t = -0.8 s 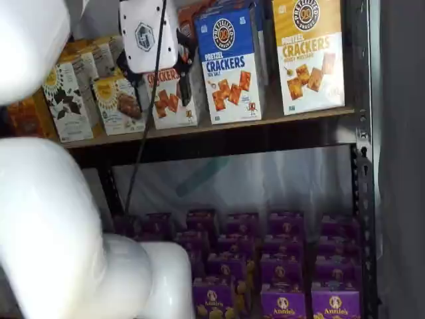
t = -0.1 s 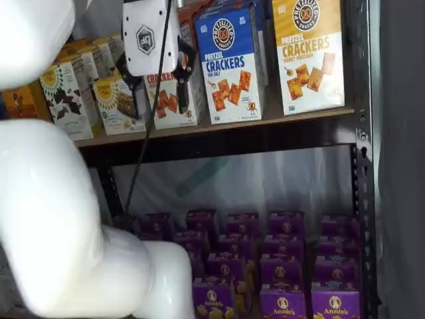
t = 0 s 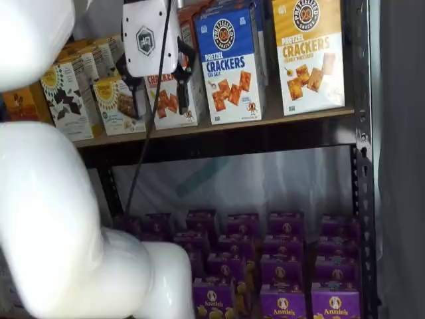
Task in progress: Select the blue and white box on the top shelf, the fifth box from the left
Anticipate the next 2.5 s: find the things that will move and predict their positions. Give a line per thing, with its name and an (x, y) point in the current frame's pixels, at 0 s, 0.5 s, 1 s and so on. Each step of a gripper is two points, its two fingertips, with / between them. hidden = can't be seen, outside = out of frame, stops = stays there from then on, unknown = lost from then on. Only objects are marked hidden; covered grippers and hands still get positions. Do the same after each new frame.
robot gripper: (138, 120)/(183, 114) (139, 121)/(184, 115) (141, 120)/(186, 116) (146, 118)/(190, 113) (154, 114)/(195, 104) (158, 110)/(198, 97)

